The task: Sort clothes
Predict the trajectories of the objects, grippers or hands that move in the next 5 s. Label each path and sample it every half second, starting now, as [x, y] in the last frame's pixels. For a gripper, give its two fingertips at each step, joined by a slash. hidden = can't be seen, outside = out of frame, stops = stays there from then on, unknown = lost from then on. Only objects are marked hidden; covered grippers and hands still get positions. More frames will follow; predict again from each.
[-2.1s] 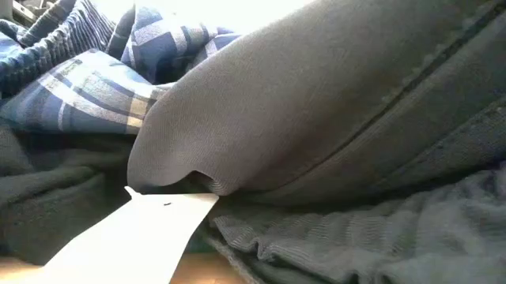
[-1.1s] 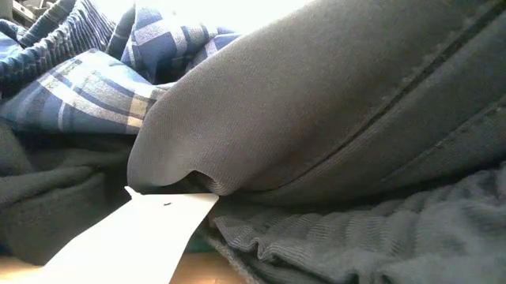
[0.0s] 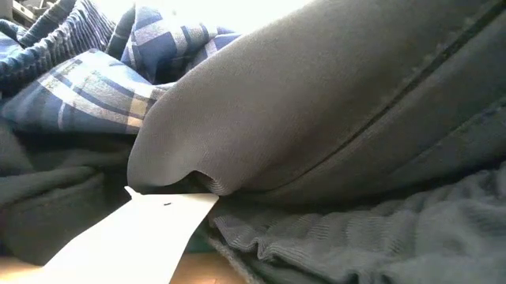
robot's left gripper: [124, 36]/[116, 28] [124, 36]/[116, 28] [123, 27]/[115, 19] [130, 33]/[125, 25] [127, 17]/[122, 8] [114, 10]/outside [59, 9]/outside [33, 47]/[19, 32] [48, 65]/[36, 51] [39, 74]/[15, 51] [34, 118]/[23, 116]

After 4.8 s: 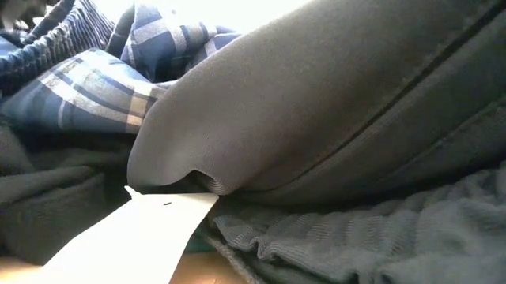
blue and white plaid shorts: [101, 69] [102, 59] [104, 49] [110, 36] [126, 33] [232, 10] hidden hidden hidden hidden hidden
robot's left gripper: [37, 102]/[13, 89] [9, 86]/[8, 85] outside outside outside outside [247, 48]/[247, 48] [257, 108]/[262, 99] [250, 28]/[254, 19] outside [92, 82]/[94, 77]

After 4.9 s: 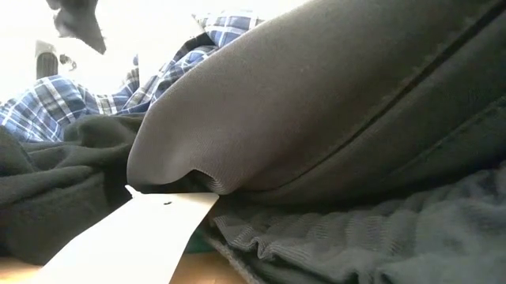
blue plaid garment: [63, 107] [63, 107] [63, 107] [74, 84] [107, 75] [161, 52] [199, 28] hidden hidden hidden hidden
robot's left gripper: [104, 62]/[106, 55] [76, 131]/[75, 132] [81, 122]/[81, 122] [135, 2]/[135, 2] outside outside outside [255, 73]/[255, 73] [250, 132]/[253, 131] [254, 113]/[261, 108] [251, 49]/[257, 41]

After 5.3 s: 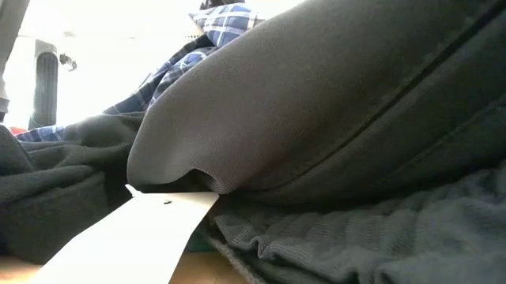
navy plaid garment: [186, 75] [186, 75] [186, 75] [190, 77] [203, 54] [217, 25] [238, 3] hidden hidden hidden hidden
robot's left gripper: [239, 34]/[243, 25] outside [109, 59]/[105, 51] [86, 157]/[81, 156] [89, 128]/[89, 128] outside outside [271, 53]/[271, 53] [282, 136]/[287, 133] [286, 97]/[291, 90] [254, 16]/[256, 4]

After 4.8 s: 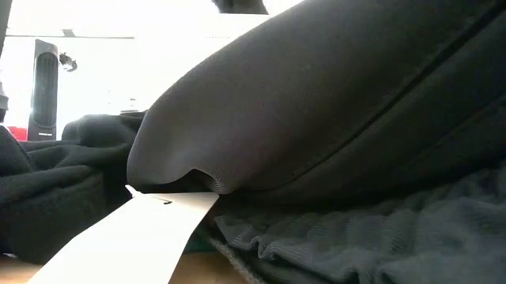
robot's left gripper: [269, 44]/[273, 35] outside [162, 8]/outside [148, 38]/[145, 25] [153, 31]/[150, 17] [147, 26]/[142, 10] [125, 10]/outside [104, 23]/[94, 6] [93, 28]/[83, 12] [82, 65]/[74, 52] [62, 96]/[53, 83]
robot's right gripper: [396, 98]/[384, 104] [396, 98]/[384, 104] [395, 96]/[384, 103] [406, 79]/[392, 94] [396, 98]/[387, 107] [408, 34]/[403, 49] [482, 59]/[479, 69] [473, 103]/[479, 105] [486, 181]/[503, 180] [478, 132]/[479, 132] [433, 30]/[433, 31]

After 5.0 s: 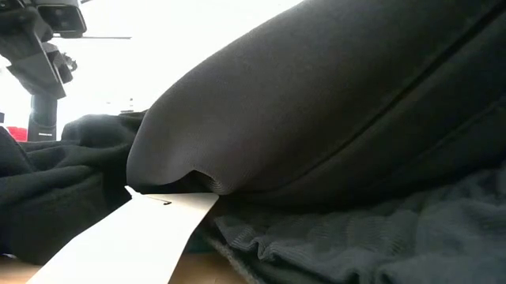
white garment with red print: hidden hidden hidden hidden hidden hidden hidden hidden [17, 115] [40, 83] [28, 79]
robot's left gripper: [62, 96]/[53, 83] [71, 95]/[62, 82] [74, 99]/[65, 86] [73, 98]/[63, 85] [68, 100]/[58, 86] [63, 99]/[52, 85] [18, 156]/[2, 152] outside [17, 83]/[17, 83] [69, 4]/[69, 4] [43, 33]/[43, 33]
robot's right gripper: [433, 30]/[433, 31] outside [289, 22]/[294, 27] outside/[308, 12] outside outside/[464, 6] outside outside outside stops

